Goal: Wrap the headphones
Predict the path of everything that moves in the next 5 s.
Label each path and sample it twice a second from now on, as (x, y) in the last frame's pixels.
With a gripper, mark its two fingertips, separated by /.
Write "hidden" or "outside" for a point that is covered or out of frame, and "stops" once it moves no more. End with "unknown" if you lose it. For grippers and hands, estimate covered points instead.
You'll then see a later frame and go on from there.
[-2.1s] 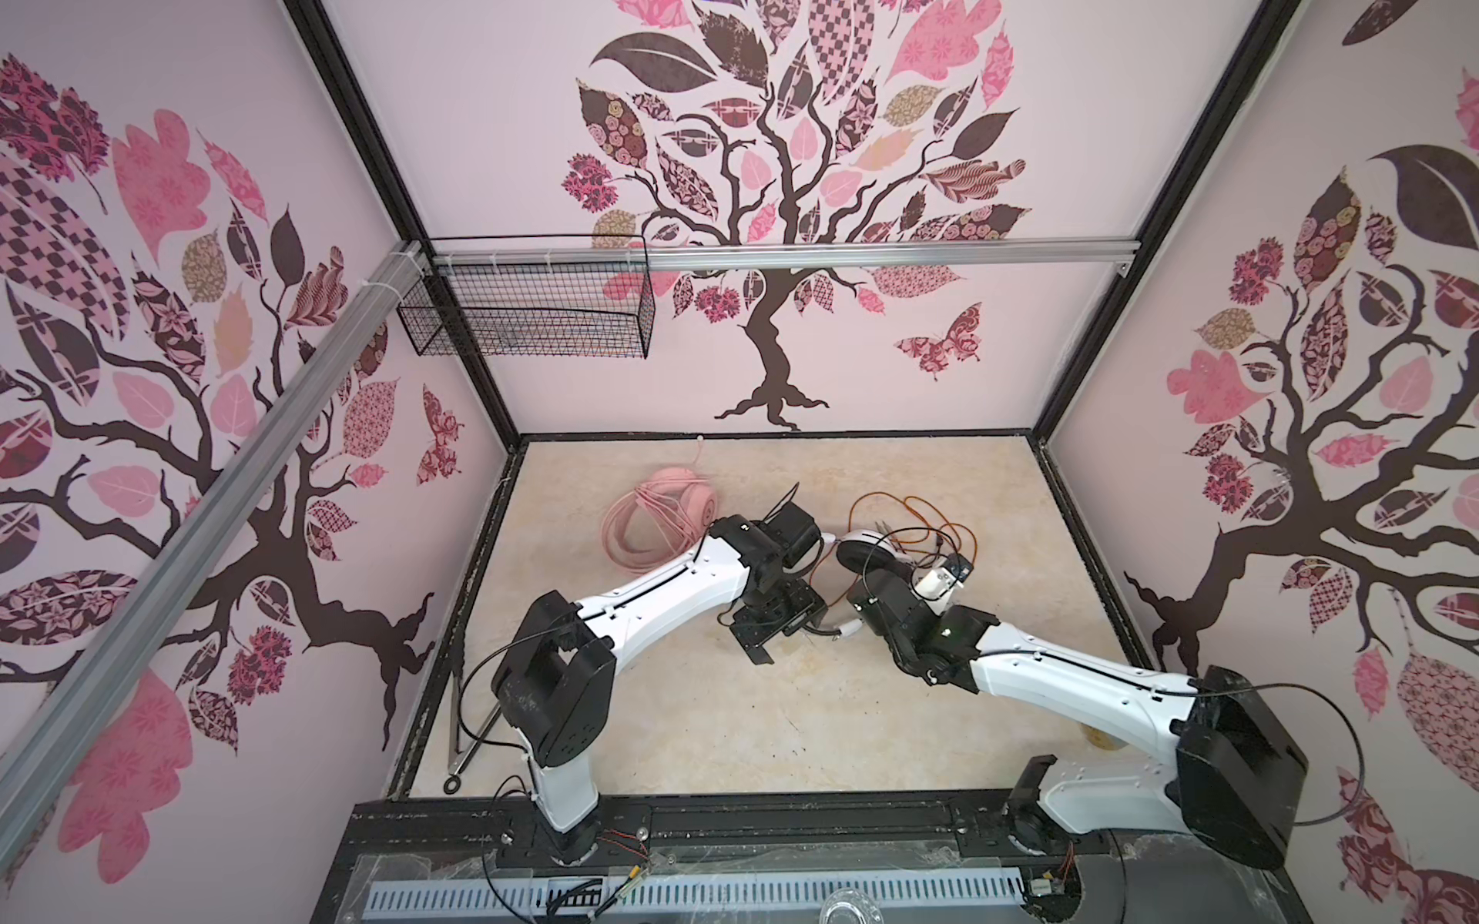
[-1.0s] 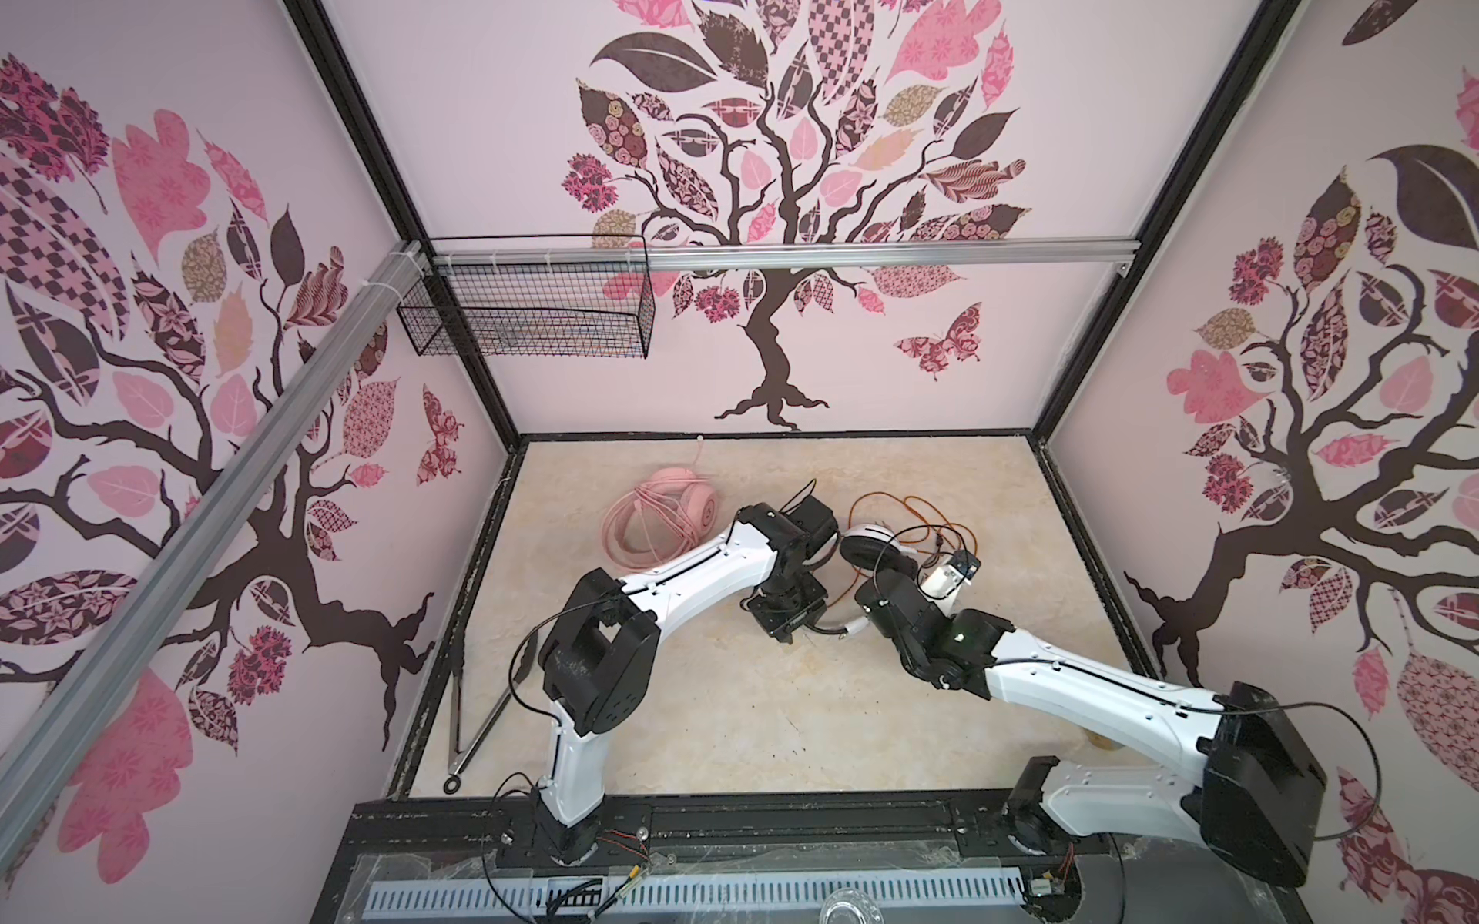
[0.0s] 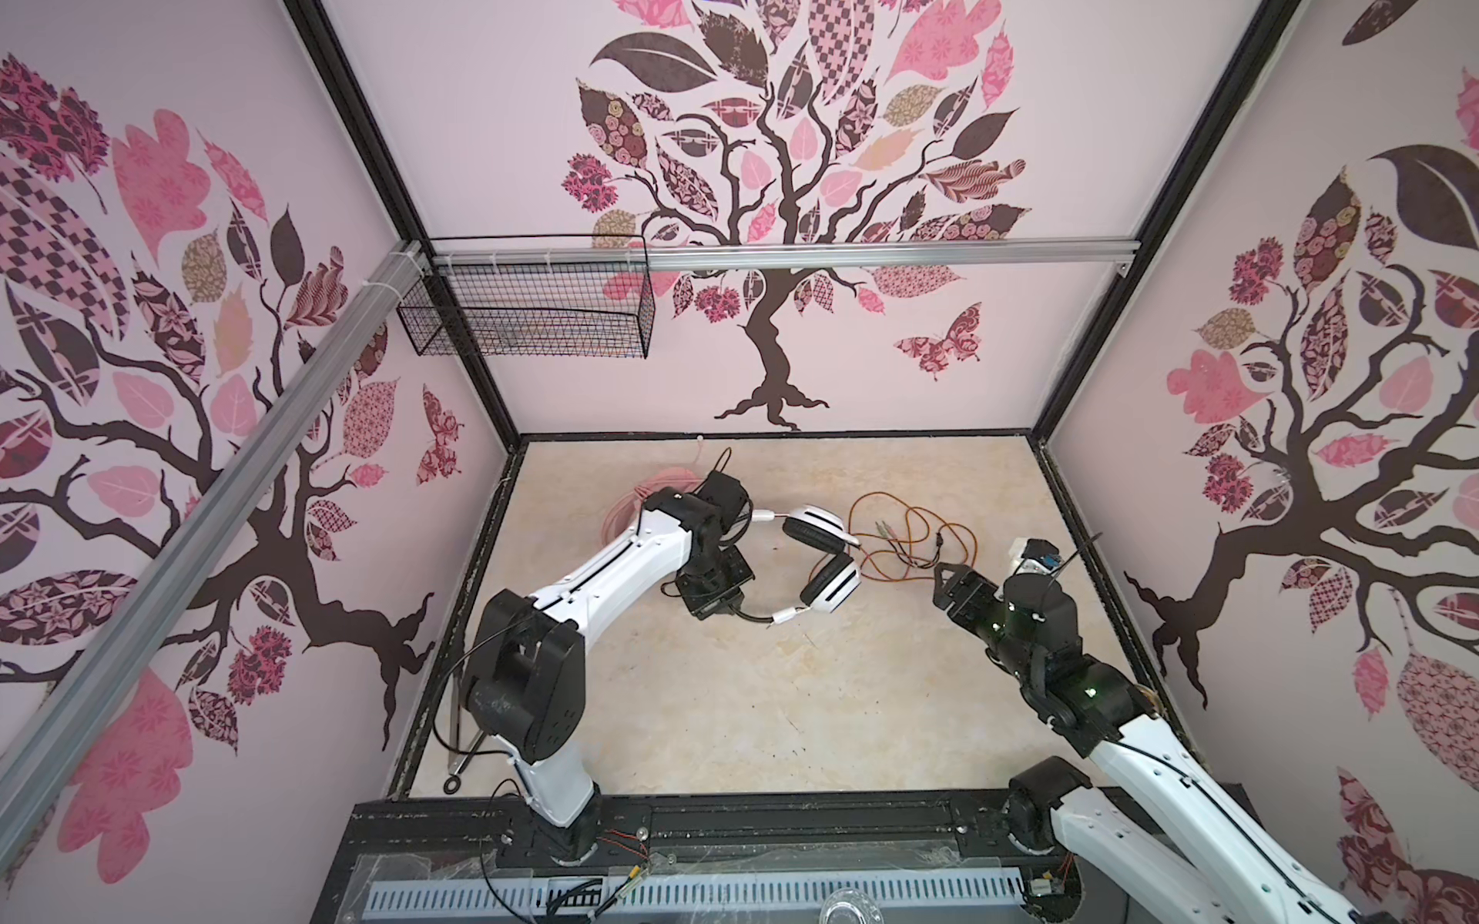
white and black headphones: (802, 566) (783, 630) (774, 655) (770, 652) (761, 639) (754, 621) (758, 591) (761, 545) (762, 550) (765, 560) (769, 566)
red headphone cable: (910, 538) (894, 560) (887, 568) (887, 568) (886, 568) (885, 568) (888, 564) stops
robot's left gripper: (735, 612)/(737, 610) (694, 641)/(697, 641) (693, 663)/(696, 663) (682, 658)/(685, 658) (678, 637)/(681, 637) (665, 621)/(667, 621) (675, 602)/(677, 601) (670, 566)/(672, 565) stops
robot's right gripper: (935, 567)/(972, 590) (890, 606)/(927, 619) (882, 619)/(924, 639) (889, 635)/(924, 665) (873, 610)/(914, 629) (862, 601)/(905, 611) (860, 627)/(895, 626) (869, 663)/(897, 636) (854, 648)/(884, 615) (861, 624)/(899, 588) (860, 612)/(889, 580)

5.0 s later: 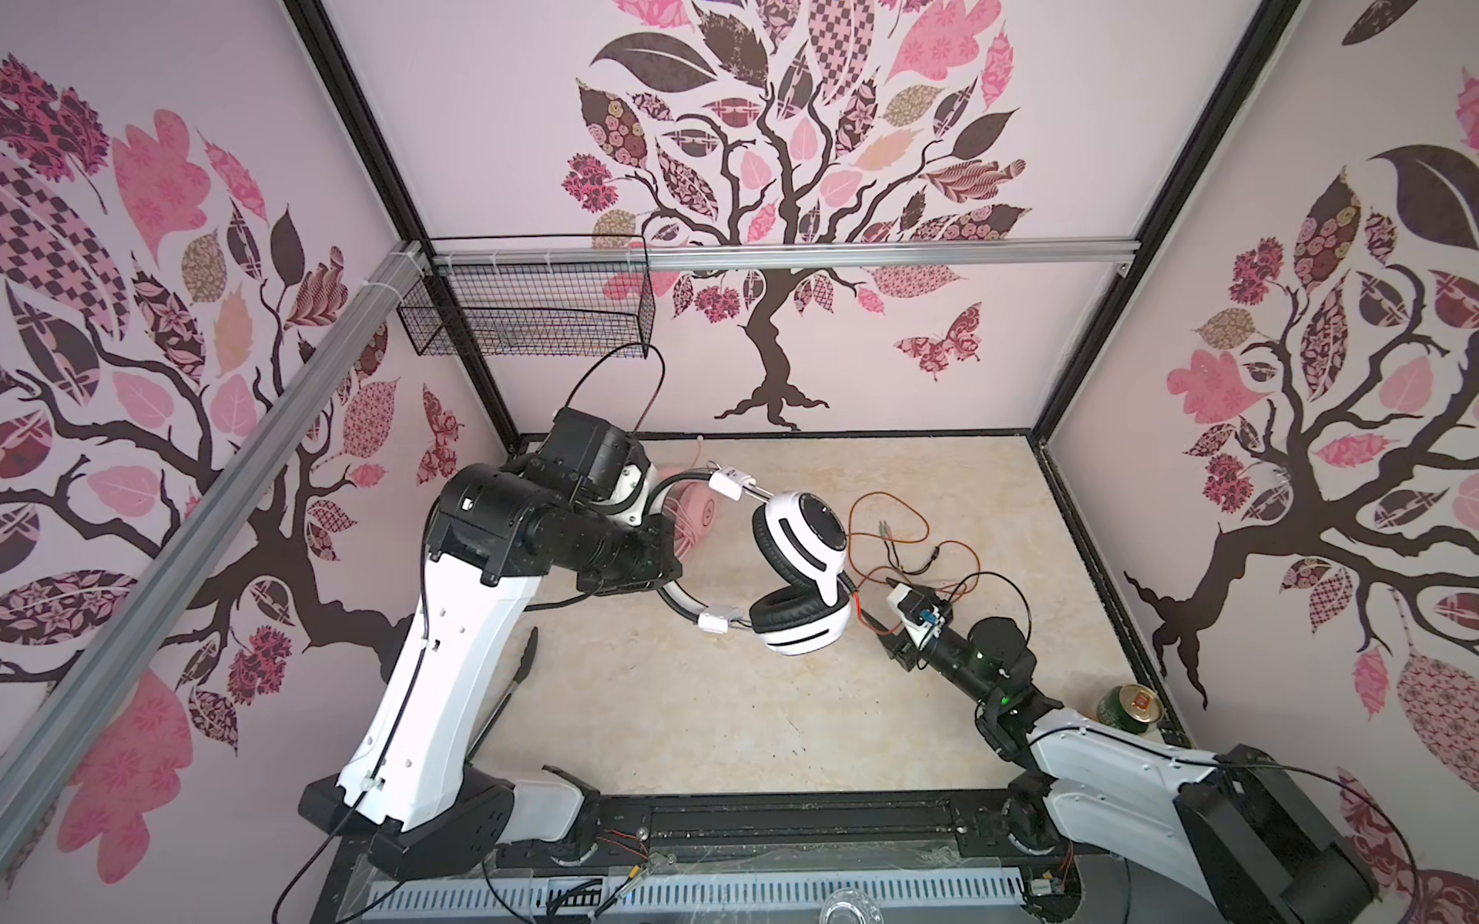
white and black headphones: (770, 566) (746, 538) (737, 541) (707, 552) (747, 612) (794, 653) (816, 670) (825, 652) (807, 598) (765, 533) (763, 515)
red headphone cable: (899, 561) (894, 561) (893, 567) (885, 580) (882, 581) (883, 586) (884, 591) (882, 587) (874, 572) (864, 555) (863, 547)
robot's left gripper: (675, 573)/(677, 572) (657, 561)/(659, 560) (662, 558)/(665, 557) (615, 573)/(617, 573) (657, 606)/(660, 606) (718, 643)/(720, 644) (722, 647)/(725, 648) (730, 635)/(732, 635) (716, 593)/(718, 593) (689, 571)/(691, 570) (683, 553)/(685, 552)
robot's right gripper: (860, 611)/(886, 582) (870, 614)/(888, 591) (871, 621)/(872, 619) (883, 604)/(884, 602) (859, 576)/(859, 574) (849, 571)/(850, 569) (828, 561)/(829, 560) (831, 570)/(833, 567) (838, 606)/(851, 585) (847, 616)/(865, 594) (834, 616)/(851, 596)

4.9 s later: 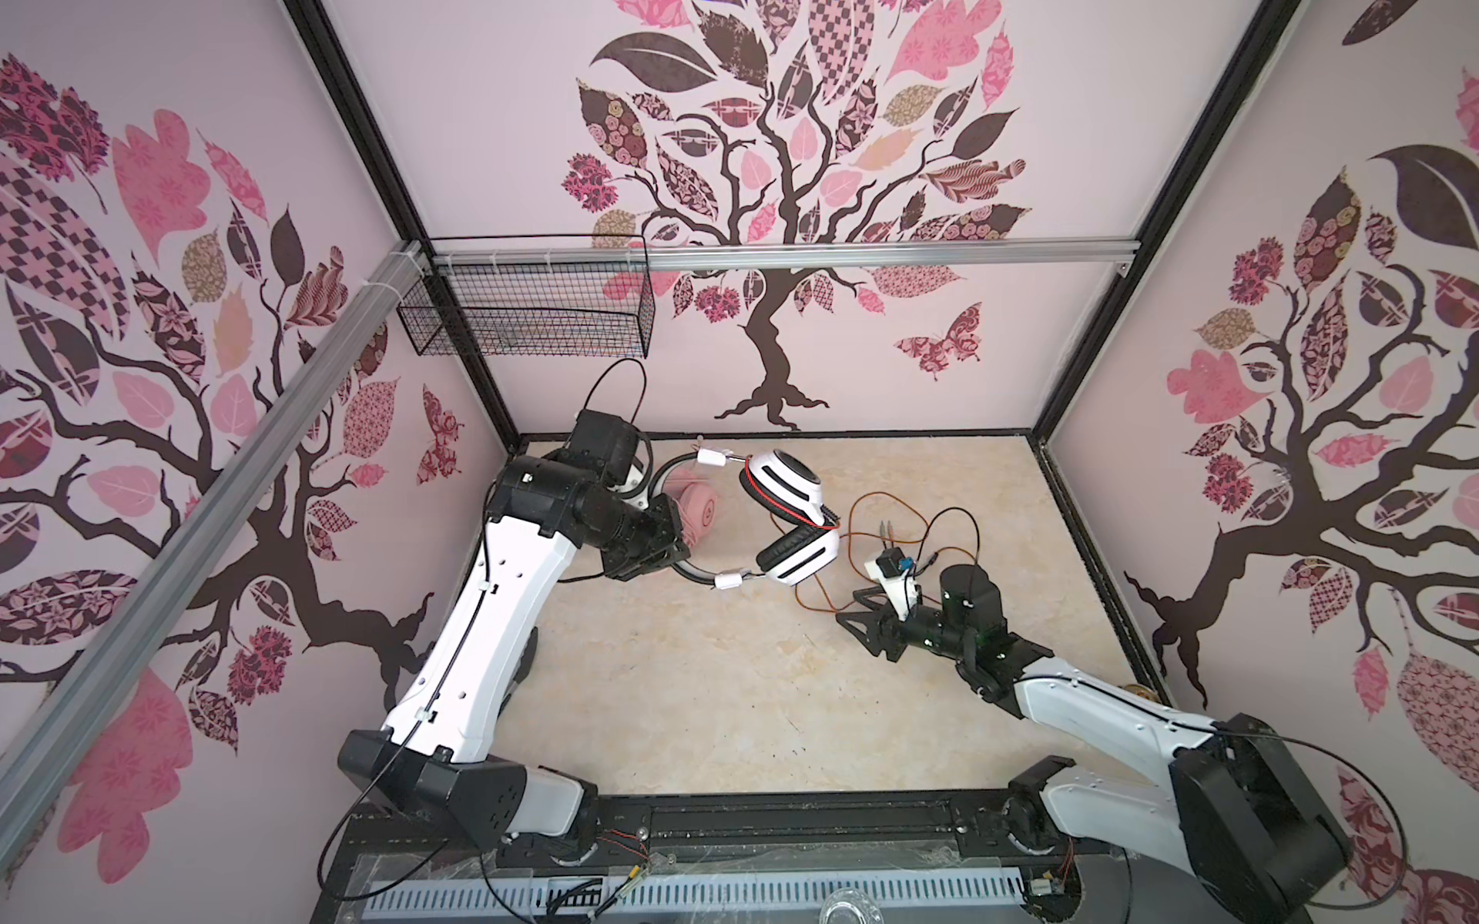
white and black headphones: (765, 520) (757, 497) (754, 492) (747, 480) (739, 478) (739, 478) (739, 476) (739, 475) (733, 478) (721, 510) (735, 577)
red headphone cable: (864, 550) (859, 538) (855, 536) (850, 531) (848, 531) (848, 531) (849, 533) (846, 537) (832, 537) (845, 555) (852, 572)
robot's left gripper: (684, 557)/(686, 555) (678, 534)/(680, 532) (675, 533)/(677, 531) (669, 525)/(671, 523) (663, 525)/(665, 524) (665, 526)/(667, 525) (665, 524)/(667, 523) (664, 521)/(667, 520) (666, 529)/(668, 528) (641, 546)/(644, 545) (641, 572)/(643, 571)
robot's right gripper: (837, 617)/(853, 596) (826, 604)/(843, 585) (819, 583)/(840, 564) (814, 550)/(835, 537) (819, 555)/(820, 554) (814, 550)/(829, 534) (798, 529)/(810, 514) (806, 553)/(807, 552) (768, 634)/(769, 632) (799, 650)/(800, 648) (806, 613)/(807, 610)

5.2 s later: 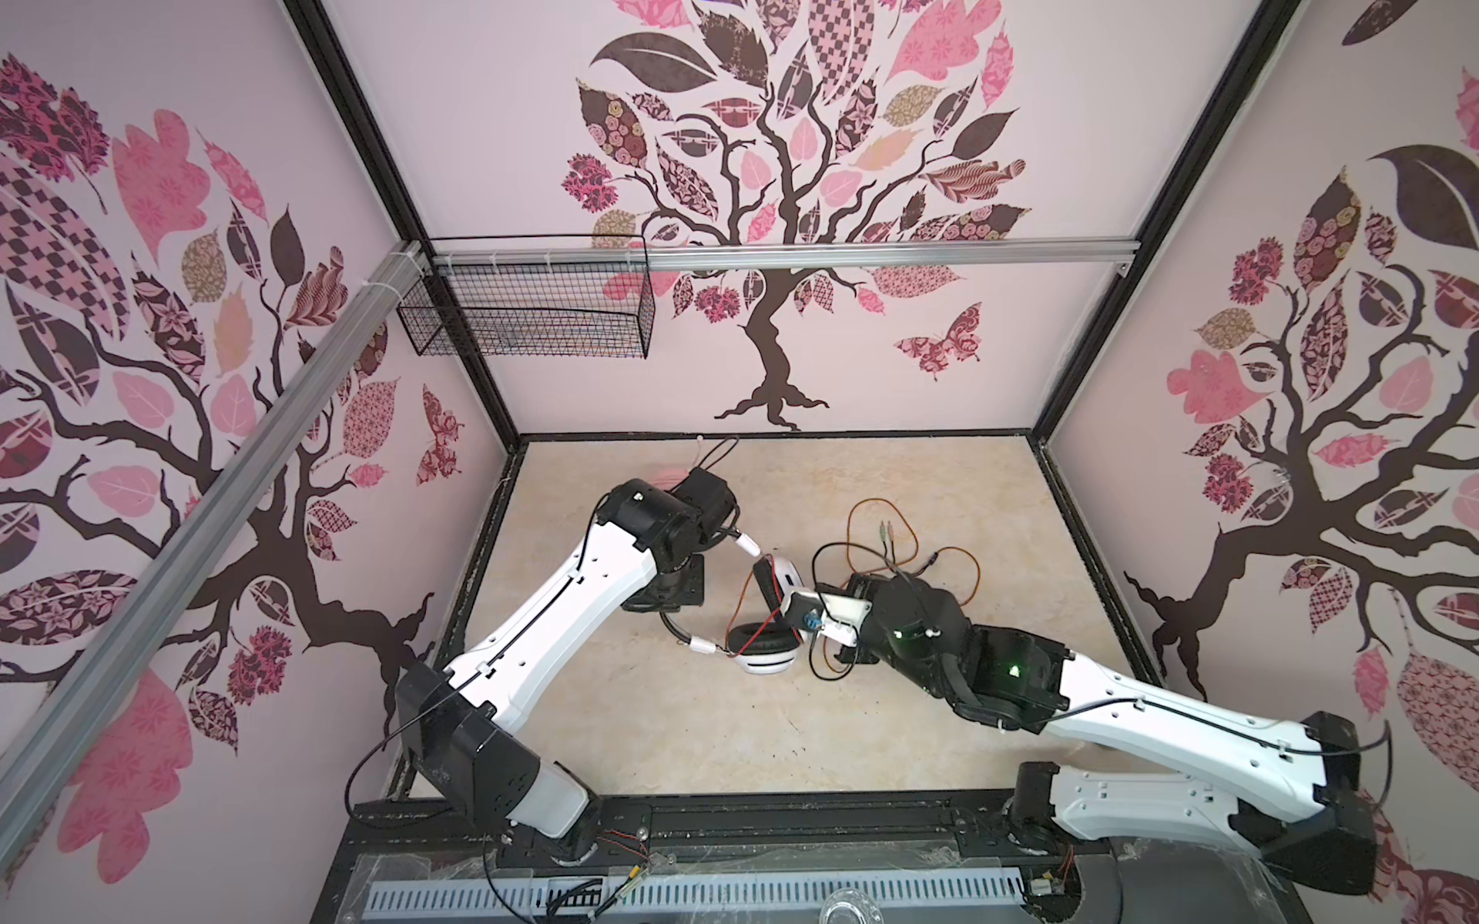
white and black headphones: (742, 608) (772, 636) (788, 649) (794, 645) (777, 558) (782, 519) (788, 494) stops
red headphone cable: (855, 580) (854, 591) (853, 597) (853, 594) (851, 556) (849, 537) (848, 527) stops
robot's left gripper: (659, 600)/(662, 600) (676, 629)/(679, 630) (702, 633)/(704, 633) (706, 634)/(709, 634) (683, 563)/(685, 563) (692, 519)/(695, 519) (696, 511)/(698, 510) stops
robot's right gripper: (818, 587)/(819, 585) (820, 576)/(821, 574) (819, 577)/(822, 572) (821, 592)/(831, 575) (844, 607)/(859, 591) (836, 613)/(855, 596) (829, 574)/(852, 557) (824, 568)/(837, 558) (837, 595)/(853, 582) (829, 566)/(844, 554) (829, 568)/(829, 568)

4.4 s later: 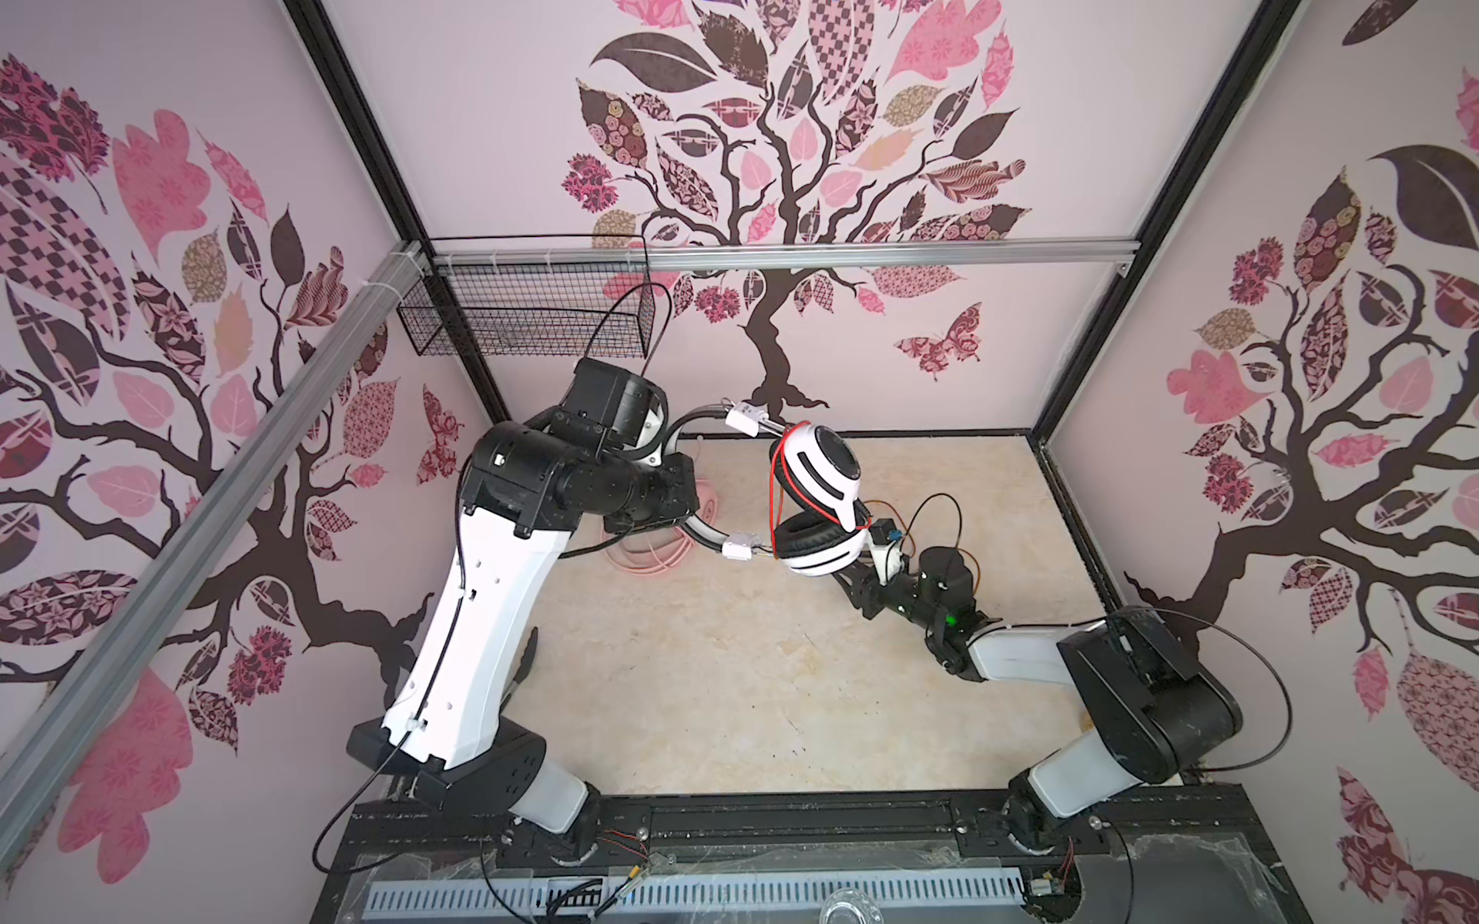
white and black headphones: (783, 492) (785, 485) (788, 474) (801, 459) (787, 476) (756, 508) (742, 585) (760, 625) (777, 647) (769, 597) (753, 551)
red headphone cable: (848, 524) (847, 523) (847, 523) (846, 540) (842, 557) (836, 572) (839, 601) (837, 614) (839, 620) (829, 593) (819, 570)
robot's left gripper: (692, 505)/(695, 504) (692, 505)/(694, 504) (699, 498)/(701, 497) (730, 502)/(732, 501) (714, 511)/(716, 509) (673, 529)/(675, 528) (662, 586)/(664, 586) (685, 622)/(688, 622) (693, 622)/(696, 622) (685, 593)/(687, 592) (671, 571)/(673, 570)
robot's right gripper: (830, 567)/(846, 555) (828, 568)/(833, 564) (819, 611)/(820, 610) (807, 678)/(808, 676) (803, 706)/(803, 703) (834, 683)/(834, 680) (840, 628)/(841, 626) (849, 583)/(850, 581) (834, 584)/(835, 582) (815, 613)/(844, 571) (866, 578)/(912, 558)

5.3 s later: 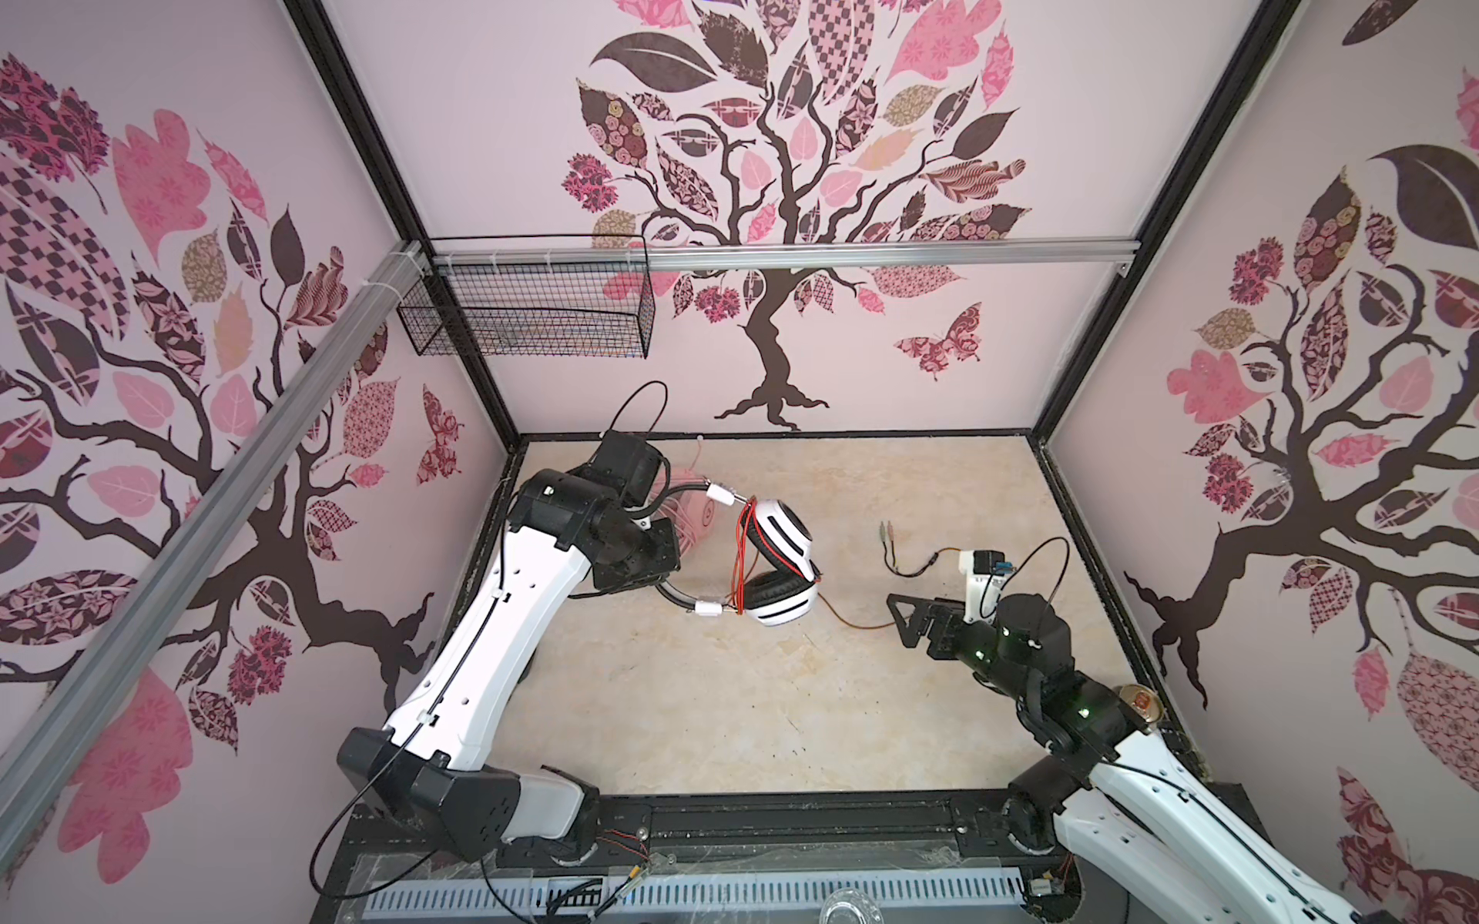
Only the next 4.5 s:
white and black headphones: (749, 552) (739, 567) (746, 563) (774, 535) (775, 521) (777, 504) (779, 494) (781, 488) stops
red headphone cable: (820, 573) (818, 579) (820, 574) (832, 557) (832, 548) (832, 541) stops
robot's left gripper: (663, 574)/(665, 574) (654, 582)/(656, 582) (647, 586)/(650, 586) (688, 544)/(691, 543) (683, 535)/(685, 535) (685, 516)/(688, 515) (685, 503)/(687, 503) (687, 497)/(689, 496) stops
robot's right gripper: (889, 598)/(933, 602) (895, 641)/(931, 670) (873, 647)/(917, 667) (845, 634)/(894, 629) (822, 631)/(865, 622) (847, 605)/(892, 599) (818, 611)/(847, 590) (797, 604)/(821, 590) (788, 591)/(815, 575) (780, 602)/(804, 582)

